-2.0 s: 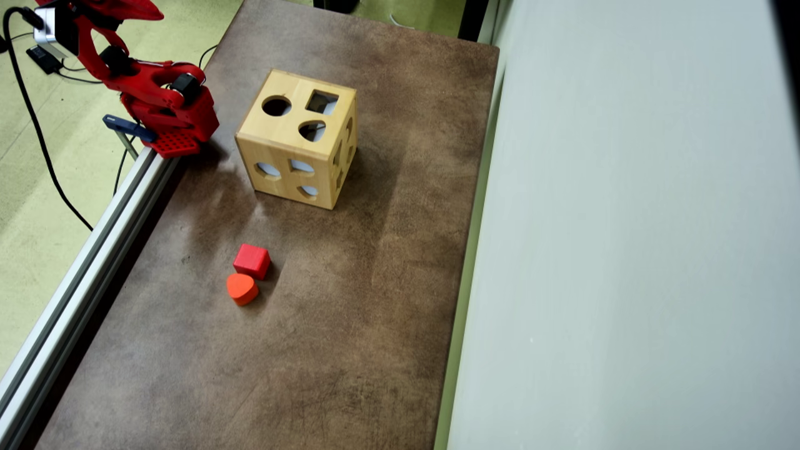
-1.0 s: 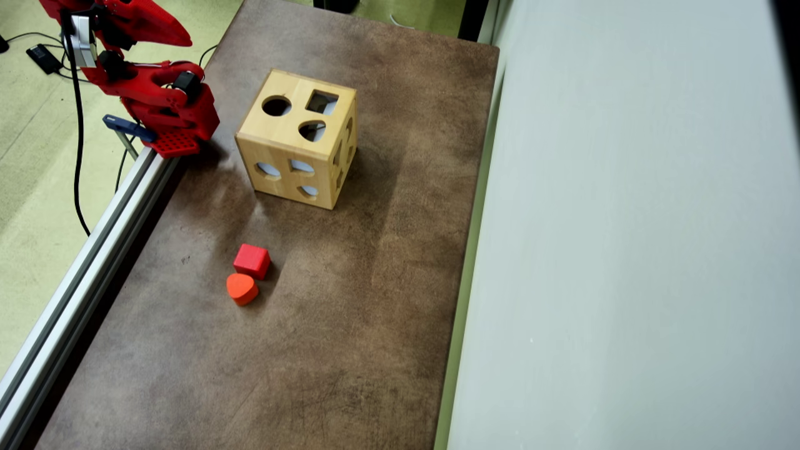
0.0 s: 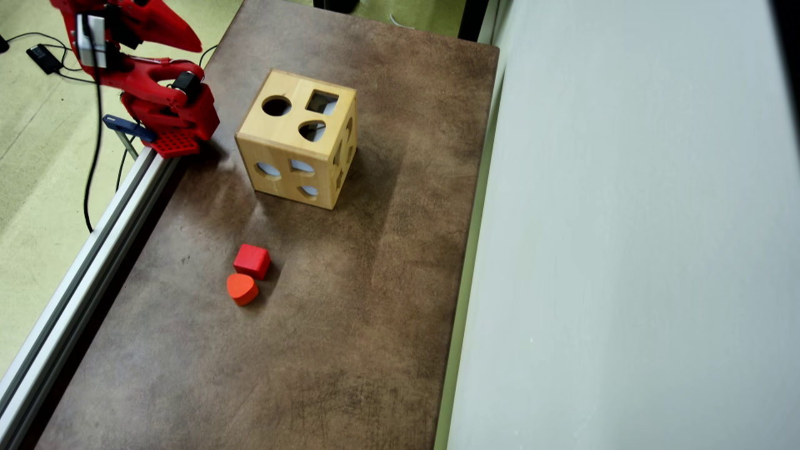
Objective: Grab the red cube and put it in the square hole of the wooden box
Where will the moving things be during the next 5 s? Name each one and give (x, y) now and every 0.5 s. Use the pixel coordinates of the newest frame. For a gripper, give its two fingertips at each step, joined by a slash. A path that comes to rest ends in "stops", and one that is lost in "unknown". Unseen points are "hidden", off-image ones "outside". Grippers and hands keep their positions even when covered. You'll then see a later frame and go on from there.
gripper: (212, 49)/(211, 50) (252, 118)/(251, 119) (225, 187)/(224, 188) (244, 228)/(243, 229) (248, 237)/(247, 238) (232, 244)/(220, 269) (233, 243)/(220, 273) (242, 239)/(232, 269) (246, 247)/(236, 276) stops

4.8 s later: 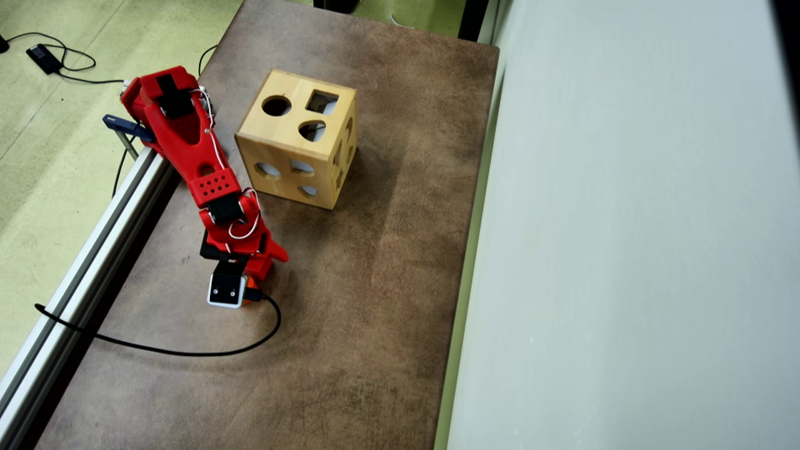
red cube: (256, 266) (255, 266) (257, 223) (258, 180) (274, 144) (299, 113) (315, 94) (319, 92) (320, 95) stops
gripper: (248, 251)/(237, 281) (248, 251)/(241, 270) (249, 253)/(242, 269) (251, 205)/(237, 218) (284, 112)/(273, 125) (306, 86)/(296, 101) (315, 87)/(307, 101) (317, 85)/(310, 99) (314, 90)/(306, 104) stops

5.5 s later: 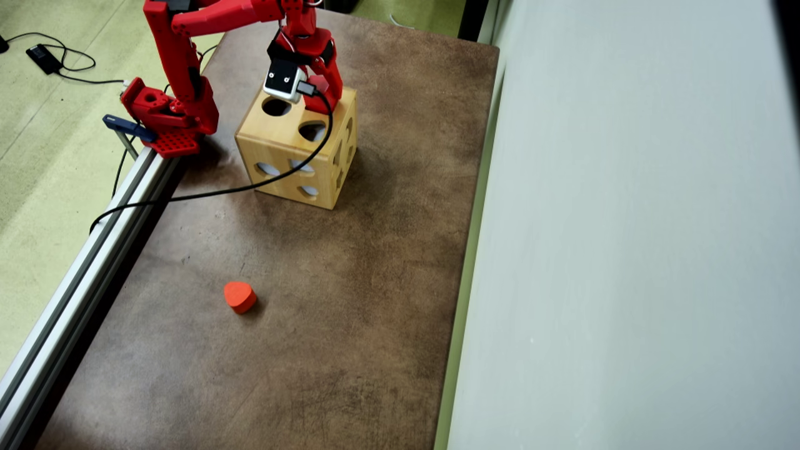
gripper: (314, 96)/(305, 108) (313, 96)/(299, 113) (262, 8)/(253, 38) outside/(187, 26) (182, 10)/(174, 39) (186, 28)/(170, 52) (198, 45)/(197, 47) stops

